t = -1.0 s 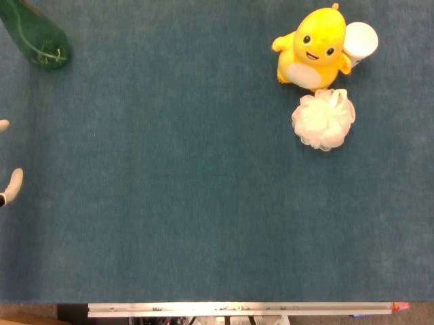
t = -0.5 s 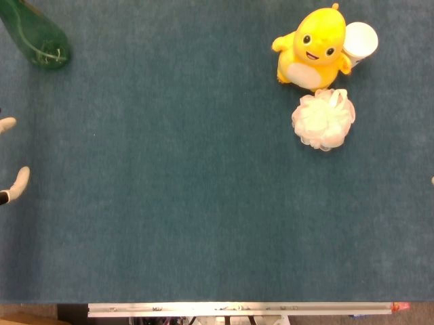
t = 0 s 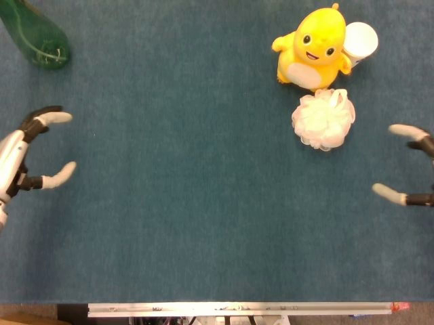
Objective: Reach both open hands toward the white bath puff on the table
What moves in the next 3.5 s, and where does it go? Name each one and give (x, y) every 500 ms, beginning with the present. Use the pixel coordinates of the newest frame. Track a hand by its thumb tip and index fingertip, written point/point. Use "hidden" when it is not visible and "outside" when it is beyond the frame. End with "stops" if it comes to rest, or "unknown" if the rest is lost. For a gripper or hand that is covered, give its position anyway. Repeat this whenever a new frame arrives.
left robot hand: (74, 163)/(71, 117) (114, 162)/(116, 123) (159, 168)/(164, 129) (183, 172)/(189, 134) (198, 173)/(203, 134) (201, 172)/(203, 129) (207, 175)/(209, 132) (207, 174)/(208, 131)
right robot hand: (374, 187)/(391, 128) (326, 196)/(334, 143) (298, 185)/(308, 132) (286, 177)/(298, 124) (275, 175)/(288, 123) (267, 178)/(278, 127) (260, 177)/(270, 128) (258, 178)/(267, 129)

